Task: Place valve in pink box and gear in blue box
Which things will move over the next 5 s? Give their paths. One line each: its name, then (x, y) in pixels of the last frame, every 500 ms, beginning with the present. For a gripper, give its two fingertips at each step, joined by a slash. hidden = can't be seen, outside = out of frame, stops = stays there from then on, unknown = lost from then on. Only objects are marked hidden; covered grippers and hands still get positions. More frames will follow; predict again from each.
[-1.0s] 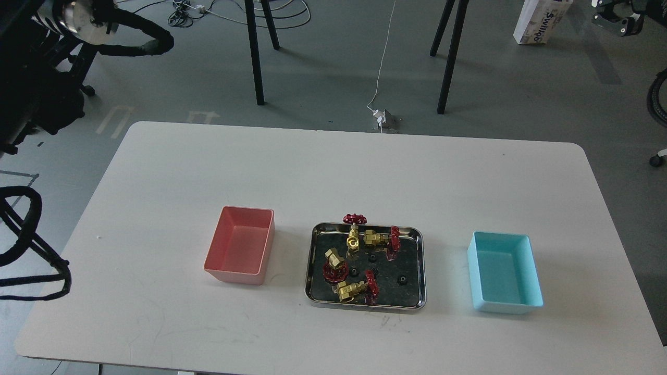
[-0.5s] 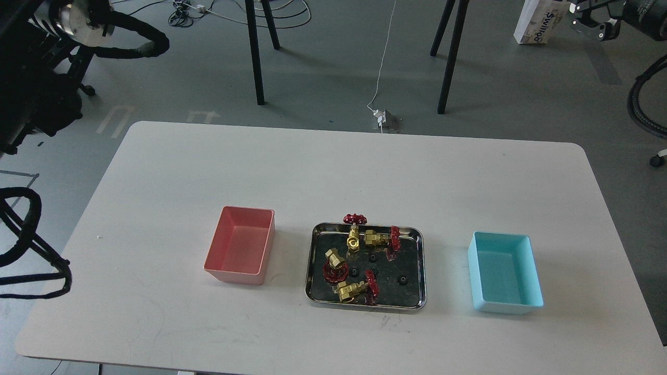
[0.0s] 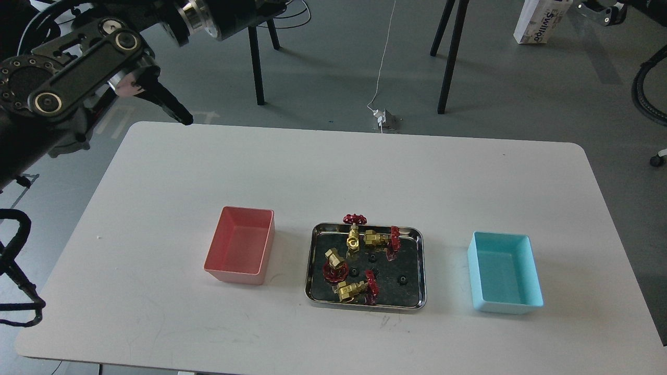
brass valve with red handwheel: (335, 266) (335, 266) (335, 266) (335, 266) (335, 266) (332, 219) (255, 203) (242, 226) (246, 239) stops
robot's left gripper: outside (352, 169)/(324, 135) (358, 264)/(332, 233) (358, 273)/(333, 246) (344, 268)/(339, 263) (340, 226)/(335, 222) (258, 205)/(253, 202) (248, 228)/(237, 222) (257, 221)/(223, 206) outside/(179, 20) outside
robot's right gripper: outside outside outside outside outside outside outside outside outside outside/(472, 34) (395, 244)/(424, 220)

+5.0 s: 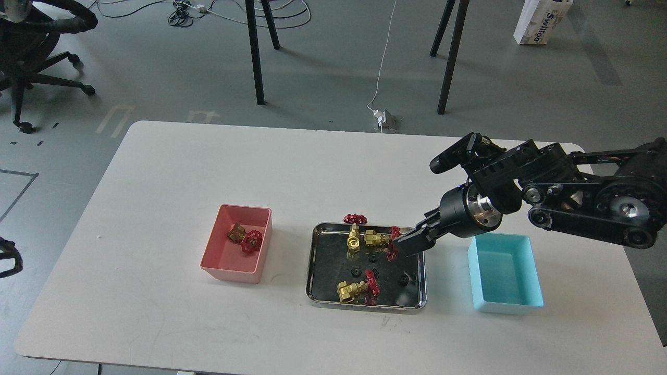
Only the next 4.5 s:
small black gear: (402, 280) (402, 280) hidden hidden hidden (396, 293) (427, 241) (499, 264) (494, 266) (482, 265)
robot's right gripper: (394, 239)/(424, 216) (398, 286)/(418, 254) (385, 295)/(400, 265) (394, 298)/(405, 274) (397, 289)/(404, 273) (393, 285)/(395, 279) (412, 239)/(416, 234) (499, 269)/(509, 261) (449, 223)/(481, 216) (480, 24)/(493, 61)

